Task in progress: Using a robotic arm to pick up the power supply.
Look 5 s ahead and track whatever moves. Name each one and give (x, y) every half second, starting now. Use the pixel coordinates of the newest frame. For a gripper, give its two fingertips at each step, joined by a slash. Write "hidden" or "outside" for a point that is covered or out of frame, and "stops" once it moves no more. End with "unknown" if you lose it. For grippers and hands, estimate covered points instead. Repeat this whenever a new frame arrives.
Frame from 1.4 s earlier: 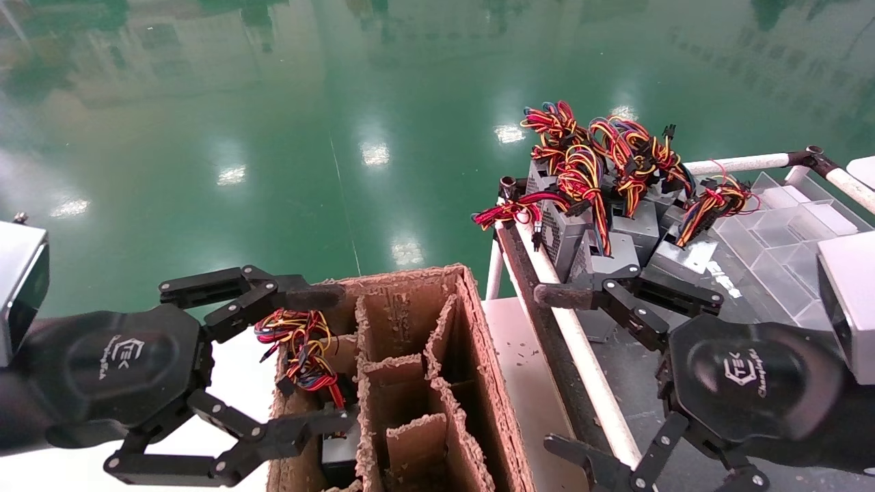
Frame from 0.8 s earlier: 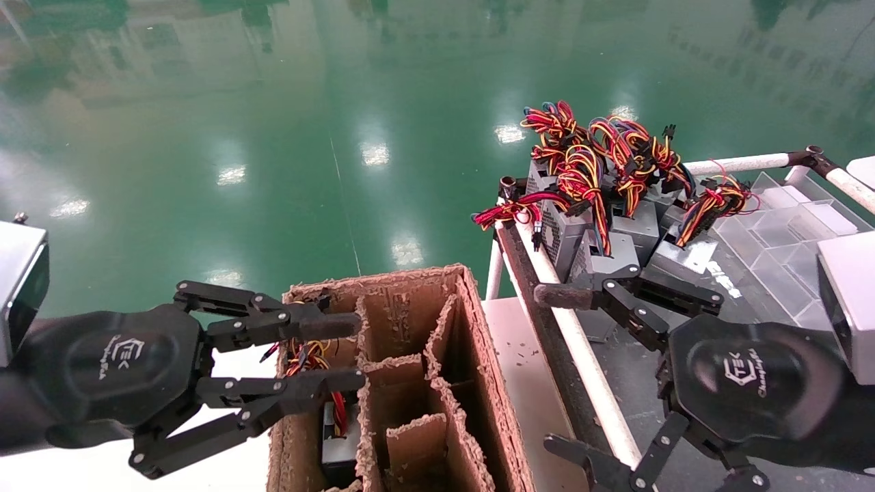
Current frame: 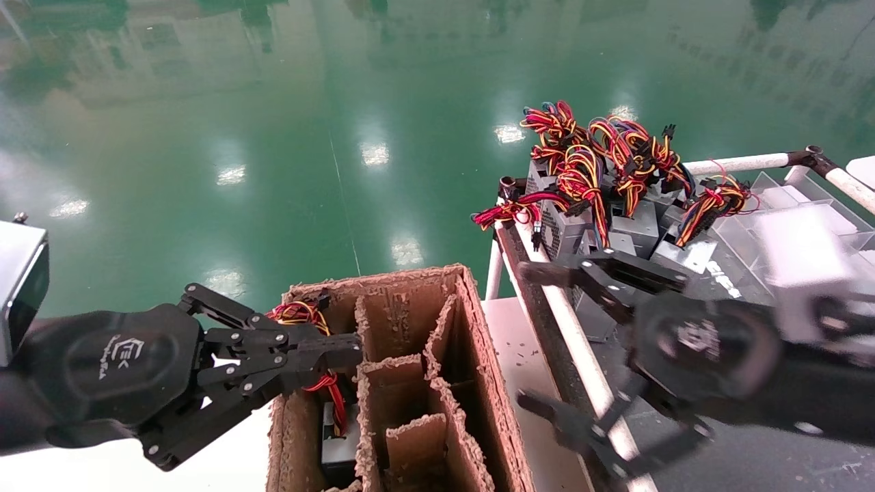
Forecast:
grey power supply with coloured cables: (335, 421) (335, 421) (335, 421) (335, 421) (335, 421) (335, 421) (335, 420) (335, 419) (335, 417) (336, 391) (338, 331)
robot's left gripper: (300, 369)/(300, 362) (299, 376)/(299, 355) (293, 402)/(293, 334) (279, 430)/(281, 316) (271, 440)/(275, 310) stops
robot's right gripper: (474, 341)/(495, 255) (398, 328)/(422, 262) (375, 330)/(401, 270) (316, 373)/(343, 317) (293, 425)/(316, 361) (288, 398)/(312, 342) (279, 383)/(297, 344) (283, 369)/(291, 354) (289, 350)/(291, 347) (284, 308)/(286, 306) (274, 222)/(276, 219)

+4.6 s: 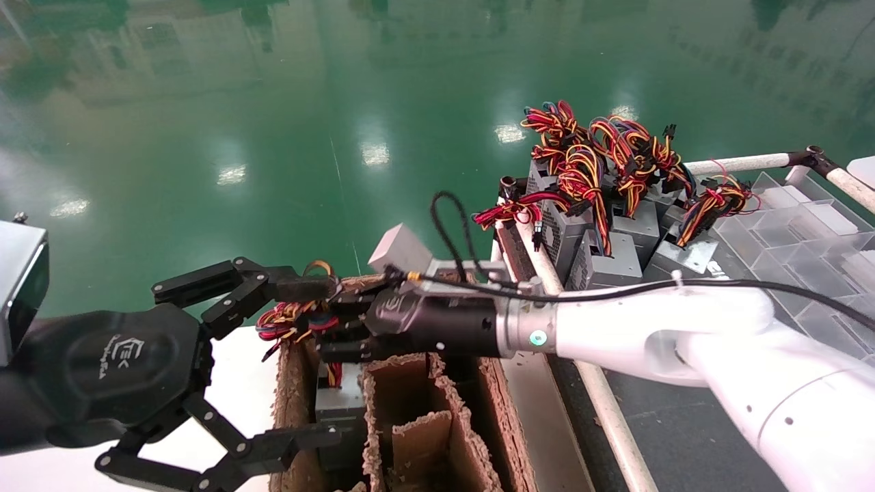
grey power supply with coloured cables: (336, 385) (339, 317) (456, 235) (720, 152) (757, 195) (738, 269) (741, 279) (729, 273) (720, 275) (716, 279) (714, 281)
robot's right gripper: (283, 294)/(285, 292) (280, 198)/(282, 195) (427, 34)/(429, 31) outside outside (792, 162)/(794, 161) (760, 147)/(763, 146) (742, 141)/(744, 140) (716, 159)/(719, 158) (710, 181)/(720, 176) (714, 177)/(744, 160)

